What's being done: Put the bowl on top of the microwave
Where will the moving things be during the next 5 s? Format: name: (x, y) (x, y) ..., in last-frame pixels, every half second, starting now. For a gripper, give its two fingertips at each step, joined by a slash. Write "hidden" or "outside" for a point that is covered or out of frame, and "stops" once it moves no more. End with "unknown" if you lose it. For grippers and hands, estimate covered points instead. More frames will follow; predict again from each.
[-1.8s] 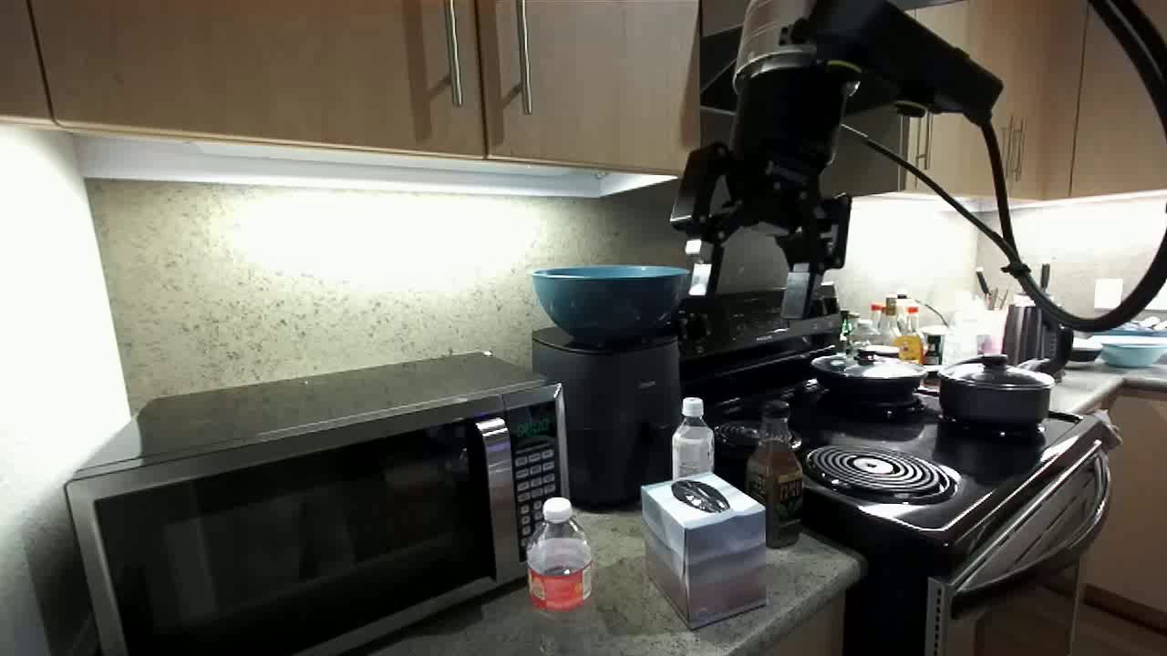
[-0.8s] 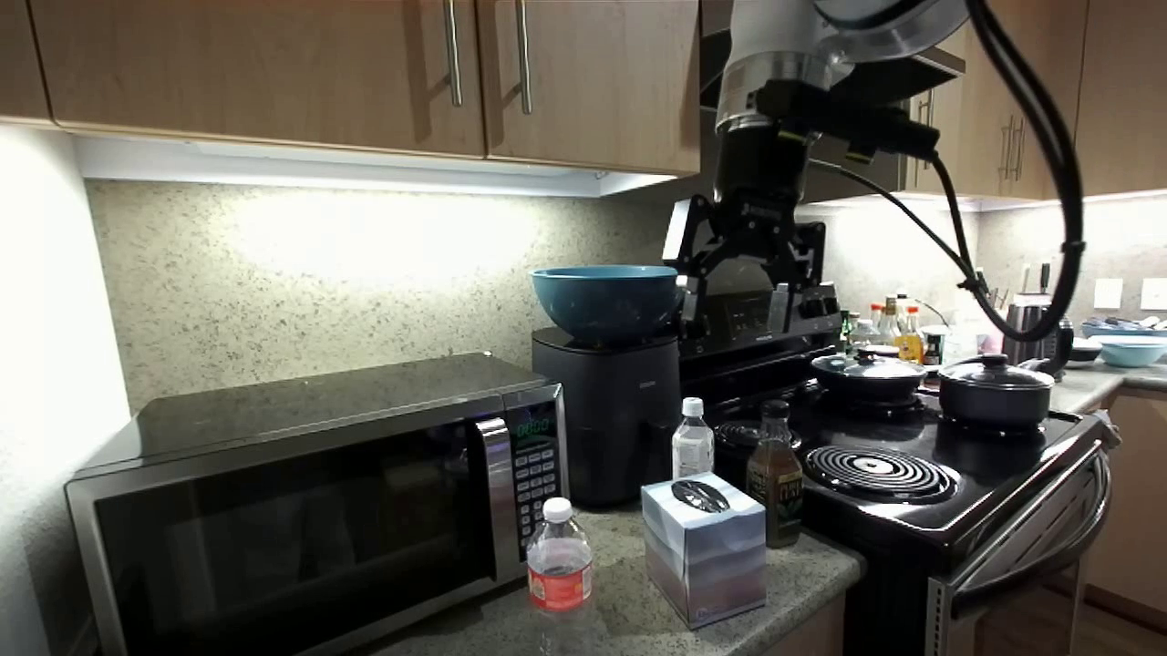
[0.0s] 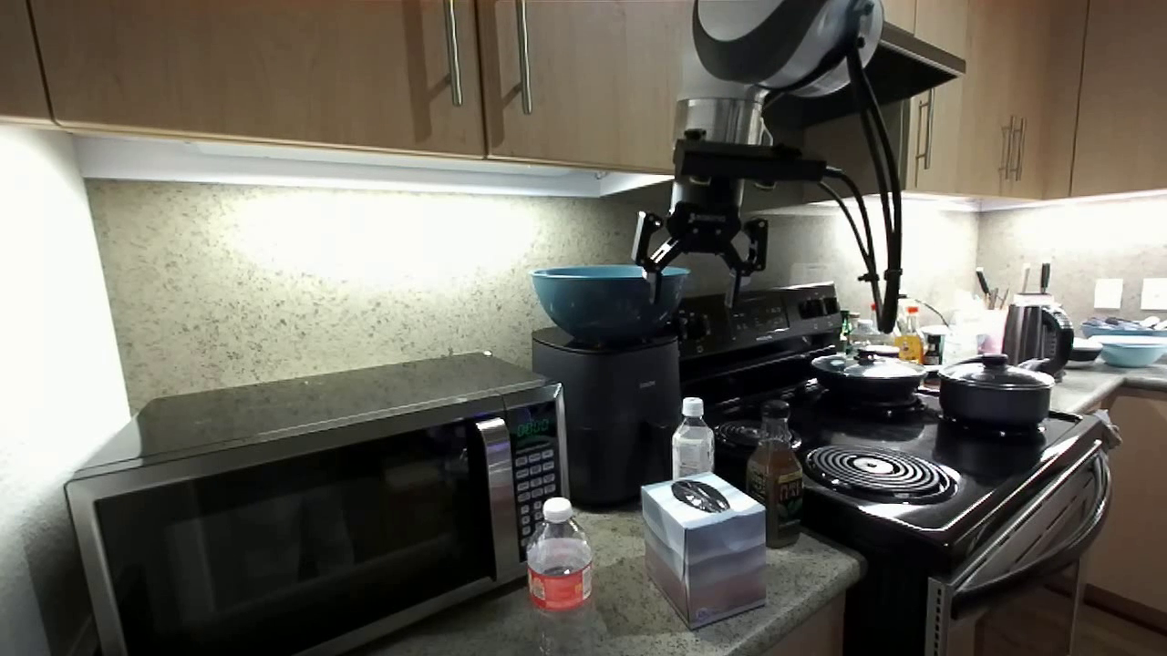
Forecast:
gripper: (728, 305)/(658, 303) (725, 311)/(658, 301) (699, 303)/(647, 285) (694, 296)/(643, 277) (694, 289)/(644, 269) (708, 308)/(661, 289) (704, 314)/(656, 295) (698, 270)/(649, 249) (689, 296)/(641, 275) stops

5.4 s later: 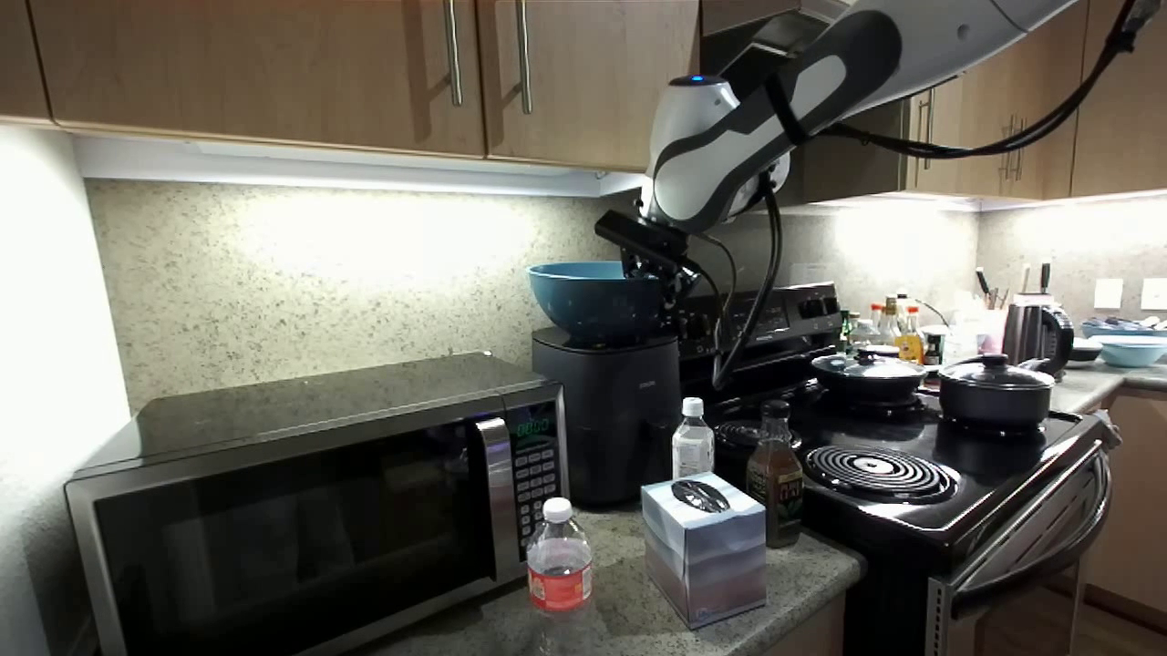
large blue bowl: (604, 299) (579, 300) (505, 308) (446, 318) (426, 341) (385, 347) (341, 350) (323, 350) stops
gripper: (662, 315)/(640, 302) (641, 304)/(636, 301) (588, 305)/(584, 303) (558, 317)/(552, 313) (548, 329)/(543, 327) (497, 335)/(491, 333) (468, 334)/(463, 332) (447, 333)/(441, 332) (455, 334)/(434, 329) (487, 311)/(441, 295) (529, 290)/(471, 275)

